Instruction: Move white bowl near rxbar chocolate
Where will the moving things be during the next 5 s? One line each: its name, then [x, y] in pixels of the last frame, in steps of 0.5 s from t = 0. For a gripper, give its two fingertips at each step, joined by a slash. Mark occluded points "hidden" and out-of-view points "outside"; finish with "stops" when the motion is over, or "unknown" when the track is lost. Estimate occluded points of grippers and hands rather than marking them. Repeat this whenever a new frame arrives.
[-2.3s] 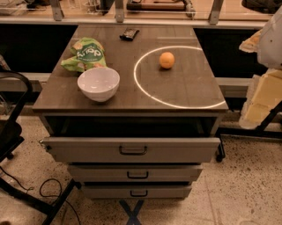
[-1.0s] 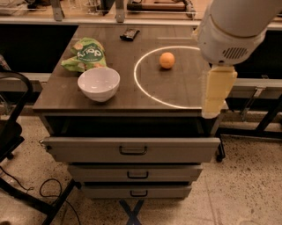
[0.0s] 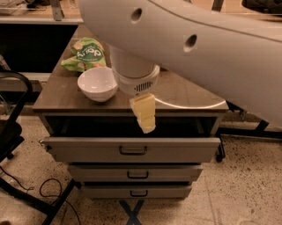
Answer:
white bowl: [99, 84] [99, 84] [99, 84] [99, 84] [89, 89] [80, 94] [80, 94] [86, 91] [97, 73] [107, 51] [112, 36]
robot gripper: [149, 131]/[137, 62] [147, 129]/[136, 62] [141, 126]/[130, 63] [122, 123]/[112, 67] [105, 120]/[99, 83] [94, 114]/[92, 100] [94, 111]/[93, 103] [99, 104]/[98, 96] [110, 83]/[108, 76] [121, 60]/[119, 53] [126, 46]/[124, 40]

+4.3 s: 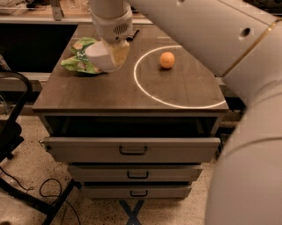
white bowl: [105, 56] [110, 41] [115, 26] [120, 16] [126, 16] [135, 16] [147, 17] [154, 21] [154, 28] [152, 32] [150, 34]
robot gripper: [119, 64]/[117, 58] [124, 50]/[122, 44] [130, 36]/[128, 31] [134, 27]/[132, 21] [137, 27]/[136, 21] [143, 26]/[142, 21] [153, 28]/[152, 24] [158, 33]/[157, 28] [155, 40]/[154, 35] [152, 43]/[152, 38] [150, 45]/[150, 41]

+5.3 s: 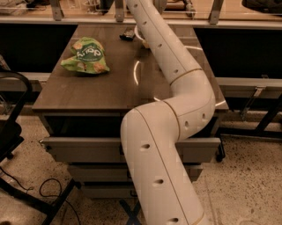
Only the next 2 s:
robot gripper: [149, 47]/[148, 42] [147, 47]/[147, 42] [147, 48]/[147, 43] [148, 51]/[147, 37] [148, 53]/[147, 32]

